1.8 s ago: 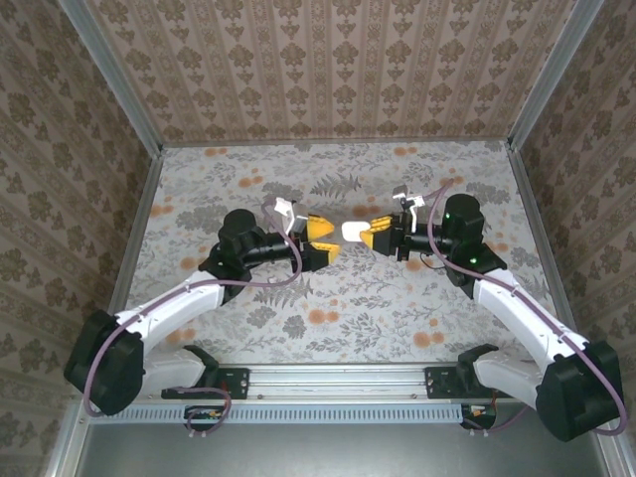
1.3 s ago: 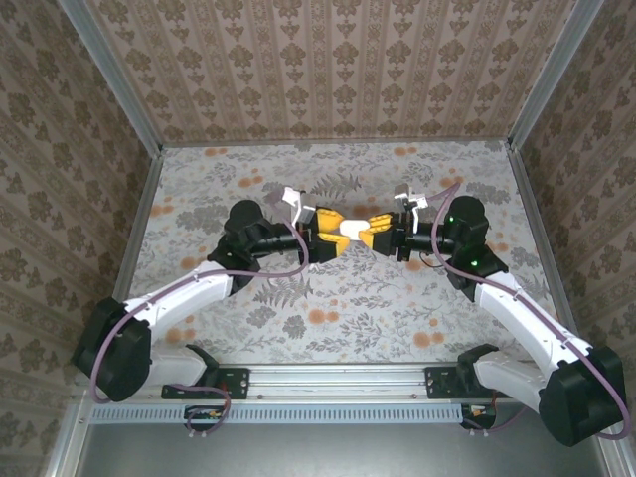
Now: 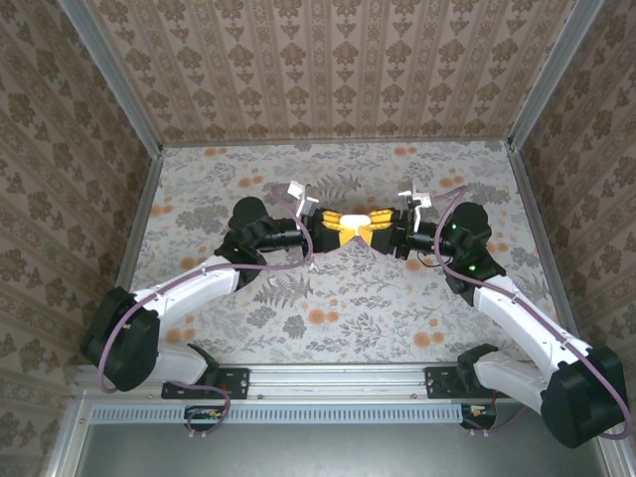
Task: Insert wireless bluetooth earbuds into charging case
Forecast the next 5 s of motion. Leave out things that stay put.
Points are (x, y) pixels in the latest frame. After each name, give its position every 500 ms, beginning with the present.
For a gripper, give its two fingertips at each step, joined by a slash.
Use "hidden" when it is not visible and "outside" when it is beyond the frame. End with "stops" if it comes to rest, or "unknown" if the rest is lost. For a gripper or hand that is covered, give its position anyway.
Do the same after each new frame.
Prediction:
white charging case: (355, 225) (350, 223) (347, 225) (348, 228) (349, 231) (350, 234) (350, 234) (350, 234) (345, 232) (322, 226) (301, 223)
robot's left gripper: (354, 225)/(355, 231) (348, 222)/(349, 228) (344, 223)/(346, 229) (346, 228)/(348, 235) (348, 234)/(350, 241) (348, 233)/(350, 240) (348, 232)/(350, 239) (346, 231)/(348, 238) (348, 235)/(349, 242) (337, 228)/(340, 234) (295, 229)/(299, 235)
robot's right gripper: (361, 227)/(362, 219) (364, 229)/(372, 218) (363, 226)/(372, 217) (355, 230)/(365, 222) (355, 223)/(366, 216) (356, 238)/(365, 225) (354, 233)/(364, 221) (352, 223)/(362, 214) (353, 213)/(366, 205) (372, 204)/(386, 200) (339, 236)/(351, 236)

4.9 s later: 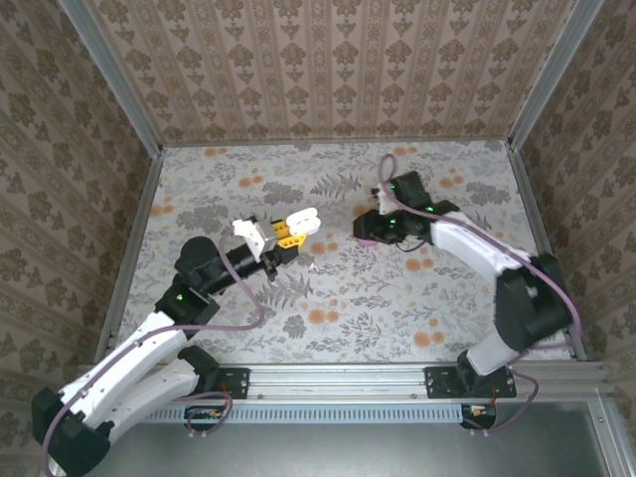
white charging case: (303, 222) (291, 228) (278, 234) (278, 234) (287, 232) (304, 230) (313, 229) (315, 229) (315, 229) (320, 228) (335, 226)
white earbud: (313, 266) (313, 266) (313, 266) hidden hidden hidden hidden hidden (392, 294) (392, 293) hidden
robot's left gripper: (300, 227)/(304, 234) (278, 236)/(283, 243) (275, 239)/(280, 245) (275, 238)/(280, 244) (276, 238)/(281, 245) (297, 236)/(302, 242) (312, 234)/(316, 240) (312, 234)/(315, 240) (312, 234)/(316, 240) (316, 233)/(319, 239) (333, 230)/(337, 235)
robot's right gripper: (352, 231)/(363, 233) (306, 257)/(319, 252) (305, 267)/(316, 260) (307, 270)/(316, 263) (310, 268)/(317, 262) (368, 281)/(377, 279) (383, 290)/(395, 289) (383, 291)/(395, 289) (386, 290)/(396, 288) (385, 282)/(394, 281) (380, 222)/(390, 221)

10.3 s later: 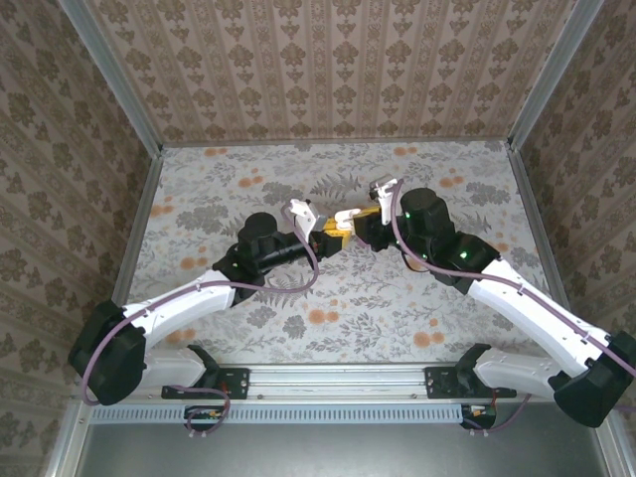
white charging case: (349, 221) (349, 220) (349, 219) (347, 218) (312, 210) (273, 218) (265, 222) (264, 225) (264, 225) (271, 224) (301, 218)
white earbud: (351, 225) hidden hidden (352, 221) (318, 213) (281, 221) (273, 225) (272, 228) (272, 228) (279, 227) (308, 221)
robot's left gripper: (346, 226)/(350, 231) (346, 225)/(350, 230) (347, 224)/(350, 229) (346, 224)/(350, 229) (313, 214)/(317, 219) (267, 225)/(272, 231) (263, 231)/(269, 237) (263, 231)/(269, 237) (263, 231)/(269, 237) (269, 230)/(275, 236) (299, 221)/(303, 226)
robot's right gripper: (355, 217)/(362, 213) (352, 221)/(362, 214) (349, 221)/(365, 212) (355, 214)/(366, 210) (368, 212)/(382, 212) (299, 251)/(312, 248) (269, 273)/(281, 268) (265, 278)/(277, 272) (269, 281)/(278, 275) (286, 279)/(293, 274) (361, 280)/(370, 279)

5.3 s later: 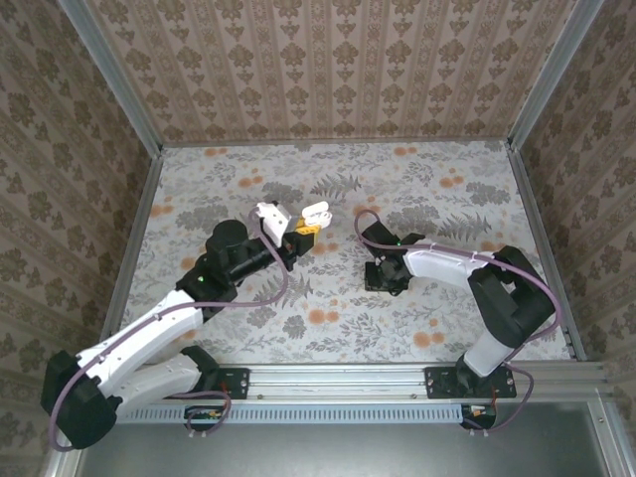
white charging case: (317, 215) (320, 215) (321, 215) (321, 215) (321, 215) (321, 215) (328, 218) (347, 225) (361, 227) stops
white earbud: (324, 218) (327, 218) (328, 218) (328, 218) (328, 218) (328, 218) (334, 221) (353, 227) hidden hidden hidden
robot's left gripper: (314, 221)/(318, 226) (318, 221)/(322, 226) (318, 221)/(322, 226) (318, 221)/(322, 226) (318, 221)/(322, 226) (318, 221)/(322, 226) (322, 223)/(327, 227) (344, 230)/(348, 234) (361, 233)/(365, 238) (366, 228)/(369, 233) (366, 228)/(370, 233)
robot's right gripper: (372, 285)/(381, 285) (369, 284)/(382, 283) (372, 287)/(383, 285) (370, 284)/(381, 283) (371, 285)/(381, 283) (372, 285)/(381, 283) (374, 266)/(383, 265) (382, 223)/(391, 223) (374, 207)/(383, 207) (364, 207)/(373, 207) (359, 211)/(367, 210)

